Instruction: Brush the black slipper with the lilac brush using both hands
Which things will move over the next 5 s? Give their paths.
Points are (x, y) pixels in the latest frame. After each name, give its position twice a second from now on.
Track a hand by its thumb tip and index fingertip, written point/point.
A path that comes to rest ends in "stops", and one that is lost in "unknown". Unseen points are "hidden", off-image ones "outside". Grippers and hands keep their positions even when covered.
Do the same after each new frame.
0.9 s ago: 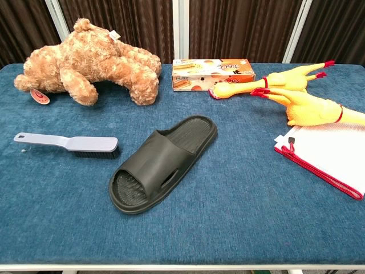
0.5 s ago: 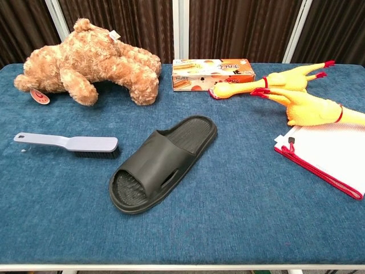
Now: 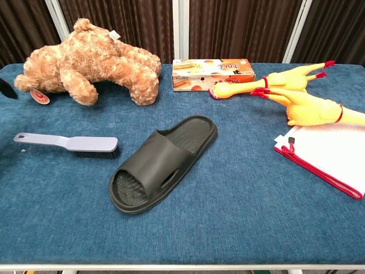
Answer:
lilac brush: (71, 145) (71, 145) (71, 145) (70, 146) (67, 146) (62, 140) (64, 79) (64, 104) (89, 136) (103, 138) (109, 136)
left robot hand: (0, 134)/(17, 98) (23, 151)/(41, 123) (40, 162)/(58, 136) (51, 167)/(67, 138) (57, 163)/(68, 140) (54, 165)/(60, 132) (43, 107)/(57, 102) (37, 133)/(47, 129) (68, 158)/(74, 154) (83, 158)/(89, 154) (90, 154)/(96, 151)
right robot hand: outside outside outside outside outside outside outside (327, 122)/(273, 59) (250, 134)/(200, 94) (218, 149)/(173, 119) (214, 147)/(176, 120)

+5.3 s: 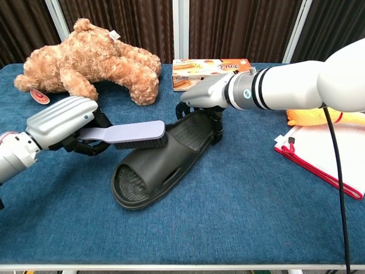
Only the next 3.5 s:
lilac brush: (112, 135) (114, 148) (111, 132) (112, 156) (110, 143) (109, 158) (89, 140) (68, 143)
black slipper: (164, 160) (163, 162) (162, 163) (161, 163) (160, 165) (162, 165) (168, 167) (169, 167)
left robot hand: (94, 153)/(99, 150) (96, 164)/(102, 160) (94, 149)/(100, 146) (94, 172)/(101, 168) (92, 162)/(98, 158) (91, 177)/(98, 173) (70, 159)/(78, 155) (46, 157)/(56, 153)
right robot hand: (214, 143)/(180, 119) (213, 145)/(179, 121) (212, 146)/(178, 122) (210, 146)/(176, 122) (210, 147)/(176, 123) (213, 147)/(175, 122) (230, 140)/(184, 104) (266, 103)/(220, 54)

